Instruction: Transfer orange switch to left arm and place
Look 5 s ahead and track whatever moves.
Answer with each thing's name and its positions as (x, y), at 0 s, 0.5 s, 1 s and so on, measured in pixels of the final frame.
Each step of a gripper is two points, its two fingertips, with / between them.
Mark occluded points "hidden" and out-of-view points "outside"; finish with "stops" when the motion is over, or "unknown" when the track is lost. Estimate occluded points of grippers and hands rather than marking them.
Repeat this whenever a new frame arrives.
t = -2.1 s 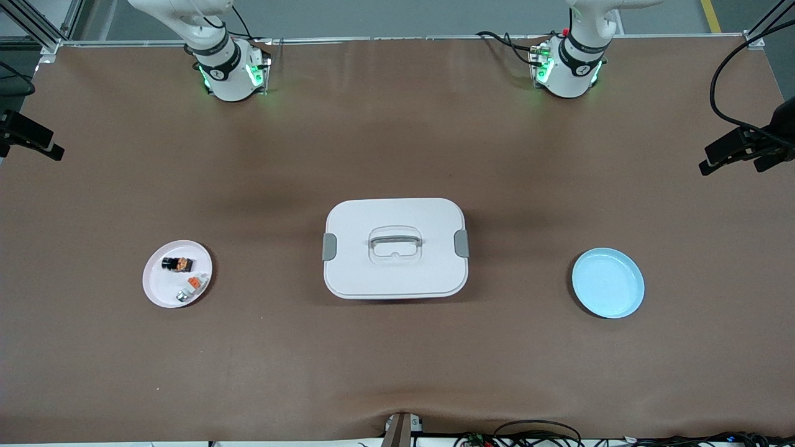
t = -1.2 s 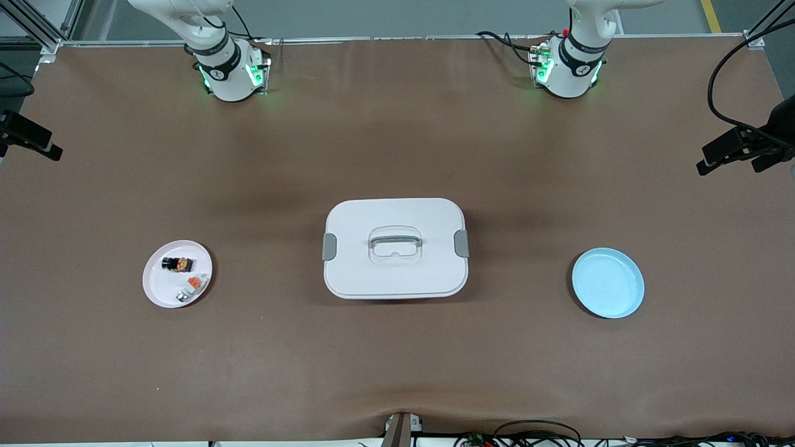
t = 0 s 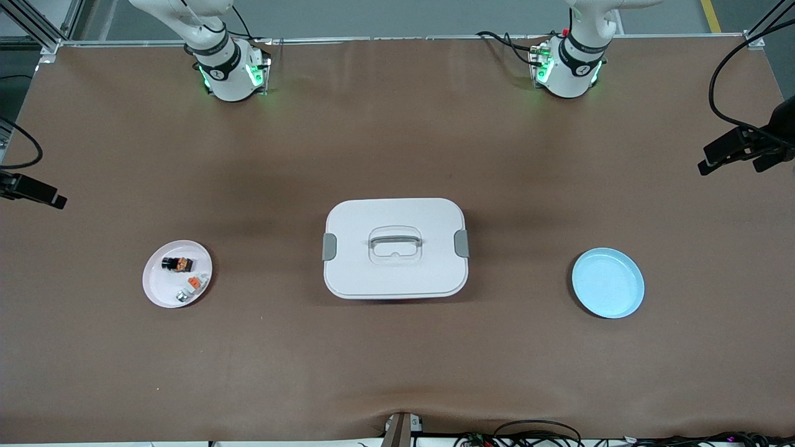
robot's right gripper: (17, 195)/(62, 203) (41, 216)/(84, 224) (80, 242)/(119, 249) (118, 250)/(153, 256) (135, 255)/(168, 261) (150, 259)/(181, 264) (157, 264)/(188, 268) (161, 263)/(191, 267) (161, 263)/(191, 267) (165, 264)/(188, 266) (173, 253)/(194, 257)

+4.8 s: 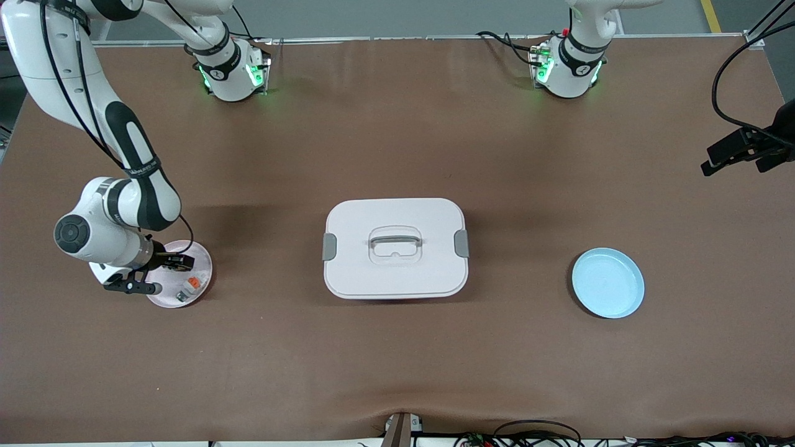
orange and black switch: (176, 264) (181, 249) (194, 240) (244, 240) (289, 241) (346, 238) (393, 226) (417, 212) (437, 194) (445, 182) (450, 176)
robot's left gripper: (705, 171)/(756, 168) (711, 172)/(761, 168) (698, 168)/(747, 166) (667, 154)/(708, 156) (625, 137)/(657, 146) (581, 164)/(606, 169) (537, 171)/(561, 174) (487, 155)/(516, 162) (459, 149)/(490, 158) (457, 166)/(486, 173) (445, 176)/(474, 181)
robot's right gripper: (166, 262)/(189, 264) (168, 243)/(189, 250) (184, 228)/(204, 245) (244, 221)/(258, 247) (288, 222)/(296, 253) (351, 215)/(355, 249) (397, 202)/(398, 237) (421, 187)/(422, 223) (442, 171)/(444, 207) (449, 154)/(452, 190) (453, 146)/(455, 183)

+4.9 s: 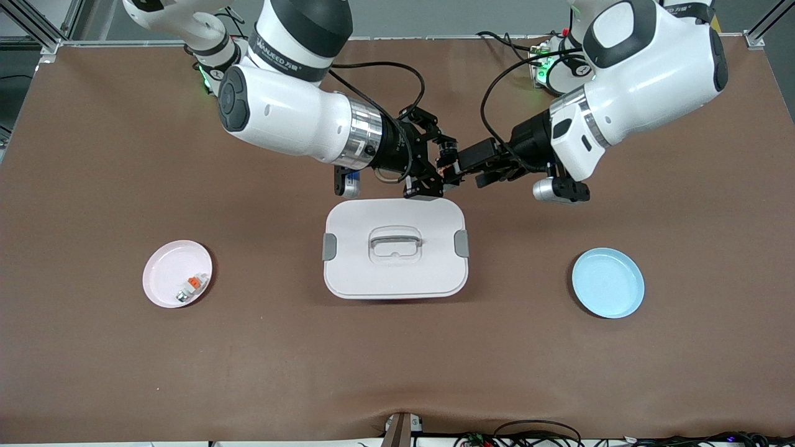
orange and black switch: (450, 176) (450, 177) (451, 178) (452, 179) (452, 179) (455, 180) (477, 174) (499, 168) (540, 172) (595, 185) (651, 197)
robot's left gripper: (447, 177)/(476, 183) (438, 169)/(468, 174) (434, 168)/(464, 172) (435, 172)/(453, 173) (437, 172)/(448, 173) (438, 173)/(449, 173) (443, 175)/(454, 174) (470, 164)/(483, 164) (531, 155)/(545, 155) (596, 165)/(610, 164) (638, 186)/(650, 183)
robot's right gripper: (453, 146)/(456, 183) (454, 147)/(456, 184) (456, 150)/(458, 187) (456, 150)/(458, 188) (457, 150)/(459, 187) (454, 144)/(457, 193) (446, 147)/(454, 194) (385, 161)/(408, 198) (314, 178)/(352, 197) (236, 203)/(283, 207) (131, 220)/(181, 217)

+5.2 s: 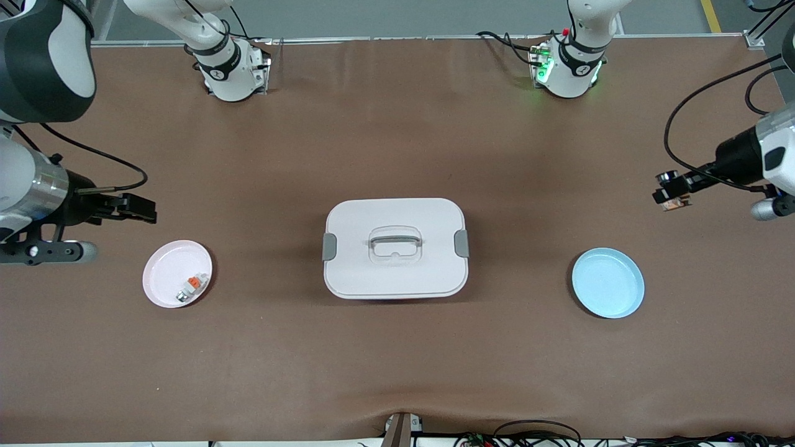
orange and black switch: (674, 202) (678, 212) (682, 221) (683, 230) (662, 241) (641, 253) (625, 263) (622, 270) (617, 278) (613, 282) (613, 284)
robot's left gripper: (655, 198)/(667, 194) (685, 218)/(691, 208) (686, 237)/(686, 222) (687, 247)/(686, 232) (674, 260)/(672, 246) (633, 272)/(631, 258) (628, 273)/(627, 260) (627, 280)/(626, 268) (618, 288)/(617, 276) (614, 293)/(613, 281) (613, 294)/(612, 281)
robot's right gripper: (102, 219)/(153, 218) (84, 222)/(133, 222) (70, 209)/(118, 211) (53, 204)/(101, 207) (48, 196)/(96, 200) (24, 186)/(75, 191) (4, 185)/(56, 186) (9, 181)/(62, 181) (12, 180)/(65, 180) (14, 173)/(64, 177) (28, 170)/(77, 172)

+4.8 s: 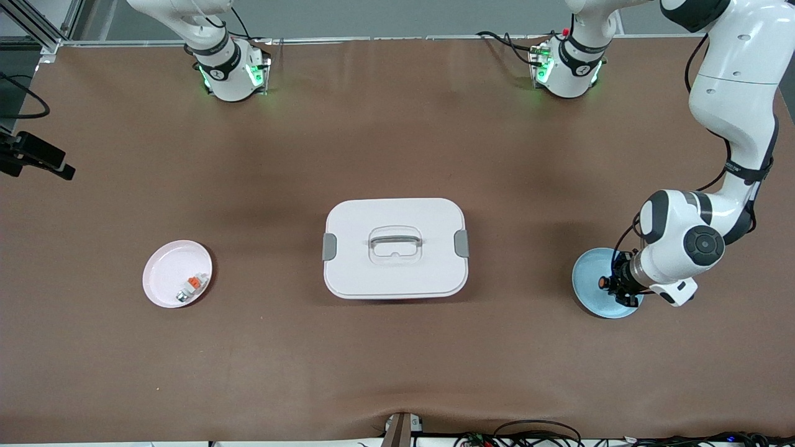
robot's left gripper: (613, 293)/(612, 281) (616, 297)/(614, 278) (627, 311)/(622, 278) (644, 302)/(650, 269) (669, 285)/(695, 262) (679, 274)/(711, 256) (694, 266)/(730, 249) (711, 246)/(755, 234) (723, 232)/(773, 222) (729, 218)/(780, 208) (721, 218)/(772, 209)

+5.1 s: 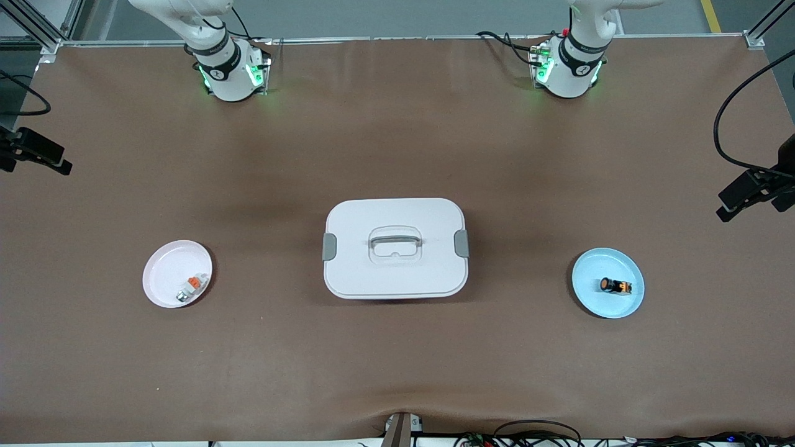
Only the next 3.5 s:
robot's left gripper: (723, 218)/(774, 209) (719, 213)/(770, 204) (721, 181)/(773, 174) (734, 200)/(789, 193) (728, 197)/(782, 190) (722, 193)/(776, 186) (718, 189)/(771, 183) (707, 173)/(760, 167)

